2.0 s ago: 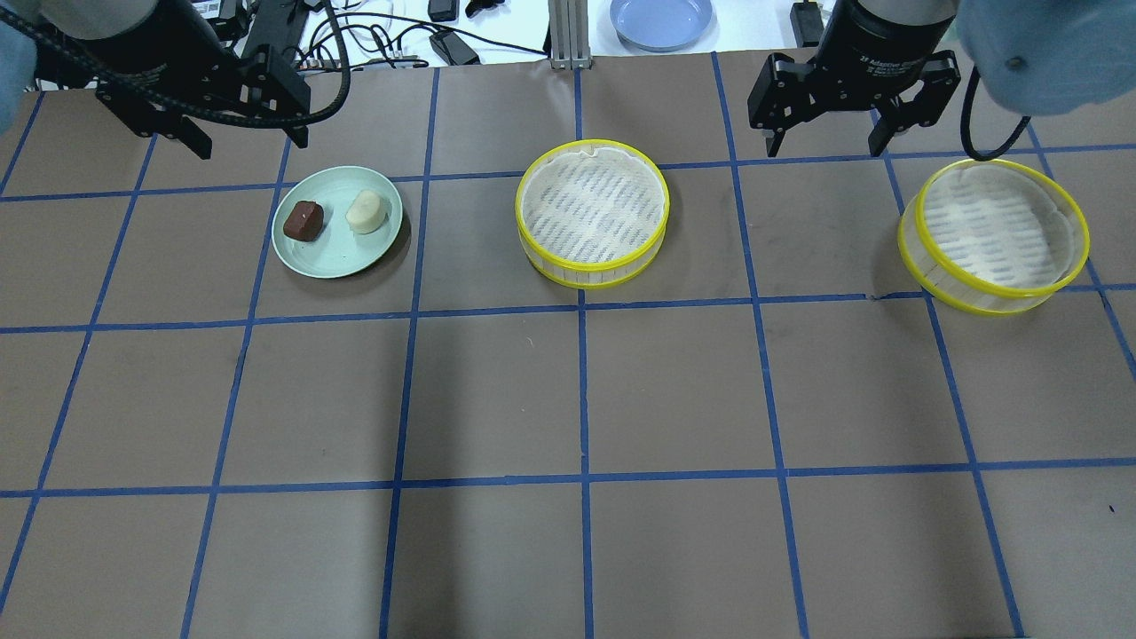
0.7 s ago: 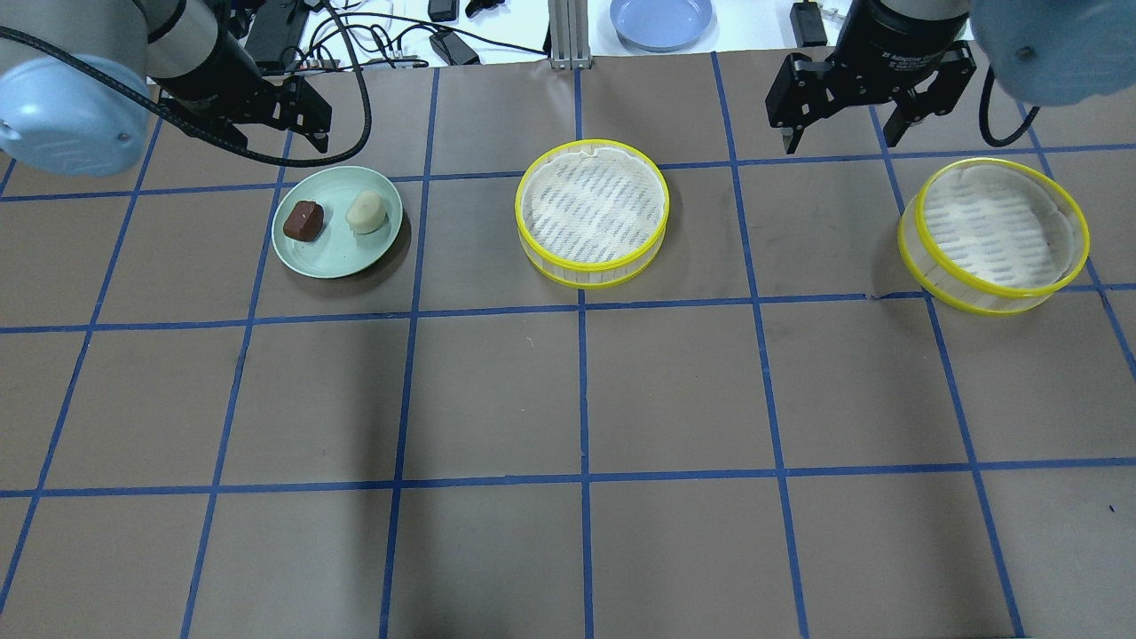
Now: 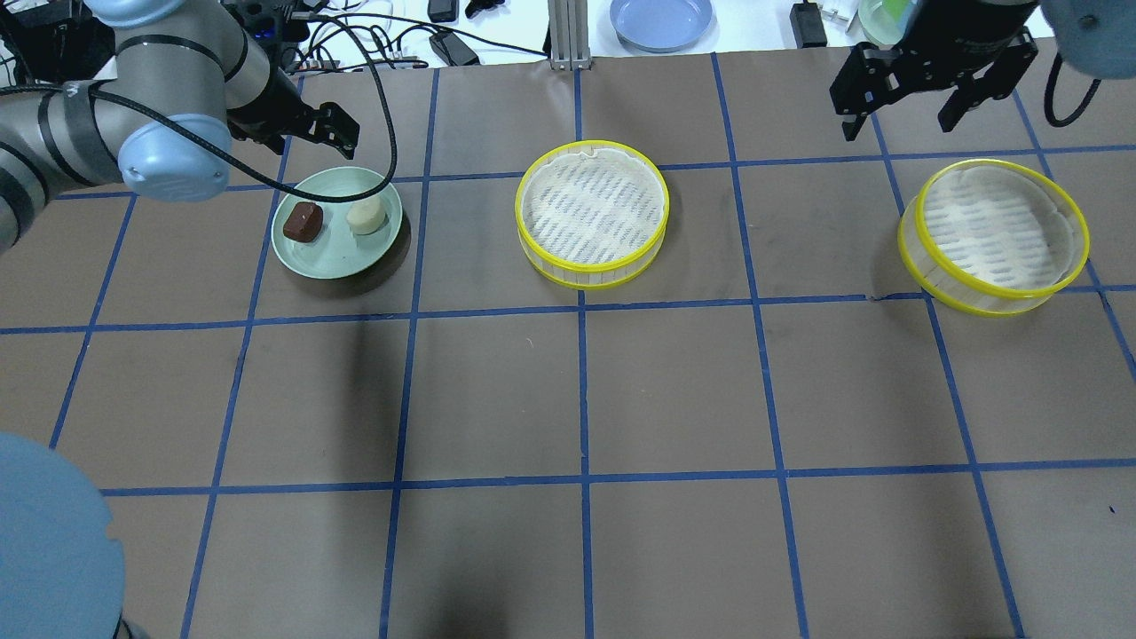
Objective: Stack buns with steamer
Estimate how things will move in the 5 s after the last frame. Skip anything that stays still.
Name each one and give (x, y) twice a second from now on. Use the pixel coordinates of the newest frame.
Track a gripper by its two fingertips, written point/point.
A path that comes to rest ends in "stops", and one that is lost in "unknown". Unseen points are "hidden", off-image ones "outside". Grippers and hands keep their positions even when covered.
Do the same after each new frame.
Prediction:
white bun: (366, 211) (366, 211) (359, 208) (388, 166) (462, 155) (534, 176) (552, 186) (559, 190) (559, 204) stops
yellow-rimmed steamer basket: (994, 236) (994, 236) (994, 236) (994, 236) (994, 236) (994, 236) (994, 236) (994, 236) (992, 226) (934, 187) (804, 155)
robot's left gripper: (305, 158)/(364, 166) (335, 194)/(385, 204) (357, 201)/(377, 205) (391, 156)/(400, 155) (504, 153)/(509, 151) (553, 183)/(561, 180) (531, 193)/(582, 170) (521, 185)/(576, 164) (424, 162)/(483, 154) (322, 165)/(381, 169) (272, 178)/(328, 190)
robot's right gripper: (903, 124)/(986, 114) (1006, 132)/(1080, 117) (1058, 149)/(1129, 131) (1074, 176)/outside (1066, 202)/(1129, 188) (1050, 210)/(1101, 200) (1046, 219)/(1081, 213) (1052, 225)/(1064, 223) (1065, 211)/(1070, 210) (1020, 166)/(1026, 165) (865, 143)/(872, 143)

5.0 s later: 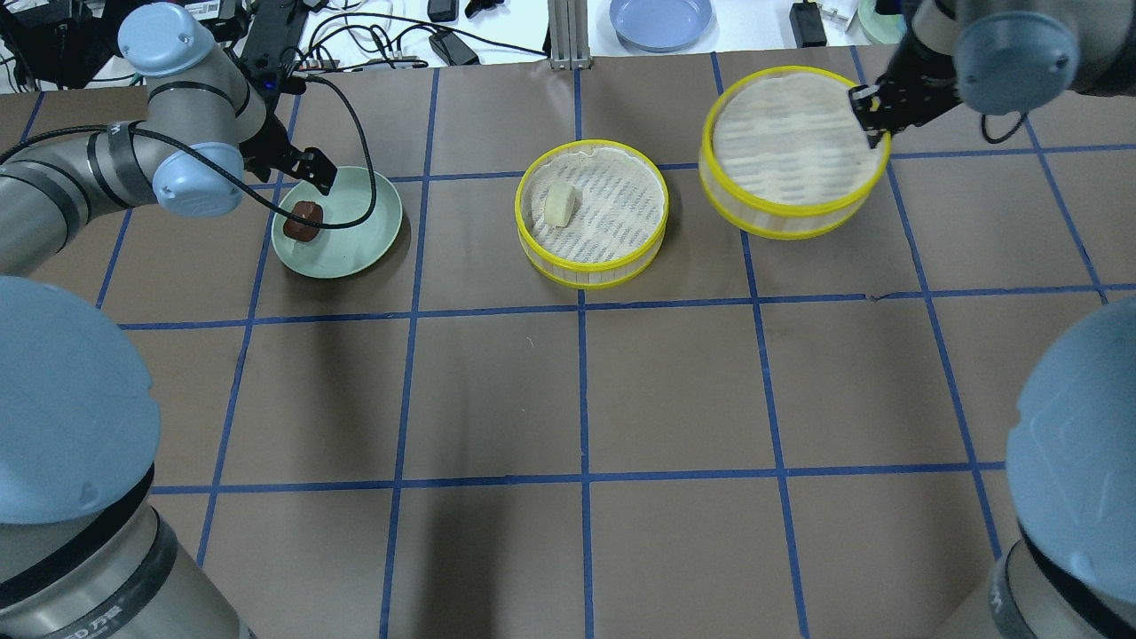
brown bun: (304, 220) (303, 219) (301, 213) (336, 171) (401, 140) (484, 137) (536, 143) (539, 163) (543, 172) stops
yellow-rimmed steamer basket: (793, 153) (663, 153) (601, 158) (584, 166) (584, 171) (589, 180) stops
robot's left gripper: (272, 180)/(327, 192) (284, 207)/(333, 217) (306, 208)/(319, 211) (340, 161)/(349, 160) (422, 125)/(428, 121) (498, 123)/(504, 116) (535, 138)/(552, 118) (523, 150)/(567, 99) (498, 158)/(551, 117) (367, 148)/(436, 135) (266, 146)/(345, 141)
robot's right gripper: (852, 143)/(859, 143) (730, 157)/(736, 157) (684, 169)/(690, 170) (661, 178)/(667, 179) (662, 186)/(668, 187) (667, 195)/(673, 196) (665, 193)/(671, 194) (663, 191)/(674, 192) (652, 170)/(698, 177) (702, 129)/(779, 134) (755, 138)/(849, 137)

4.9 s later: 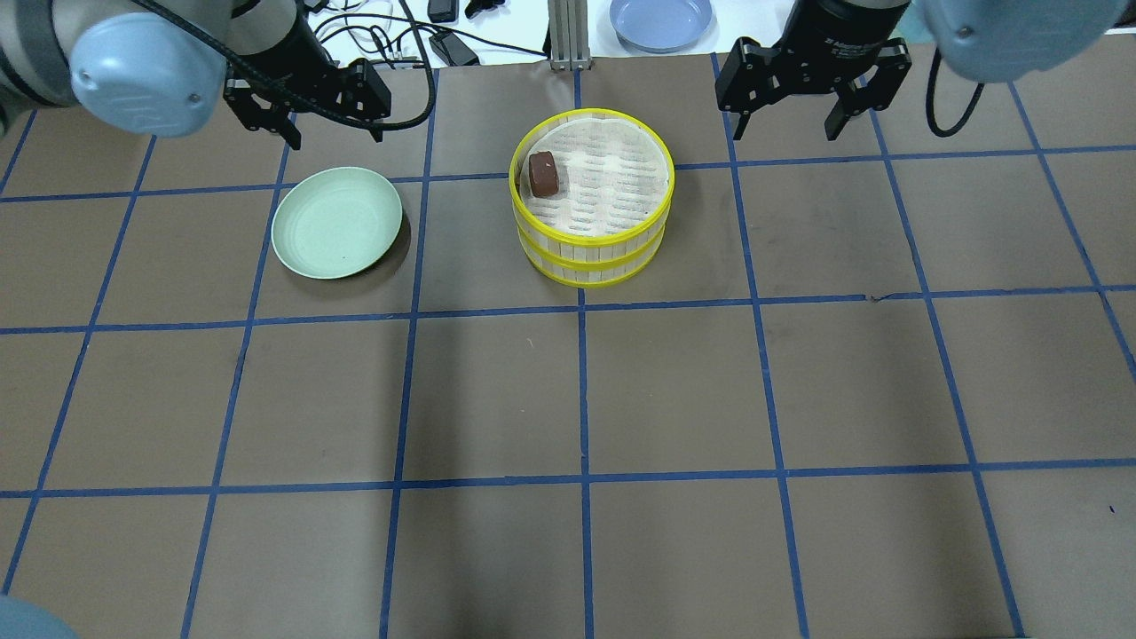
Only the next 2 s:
robot's left gripper: (281, 146)/(358, 139) (218, 150)/(307, 148) (211, 149)/(302, 146) (202, 154)/(291, 148) (200, 163)/(289, 156)
robot's right gripper: (749, 137)/(840, 136) (770, 150)/(865, 146) (774, 152)/(871, 148) (798, 167)/(904, 162) (808, 193)/(916, 185)

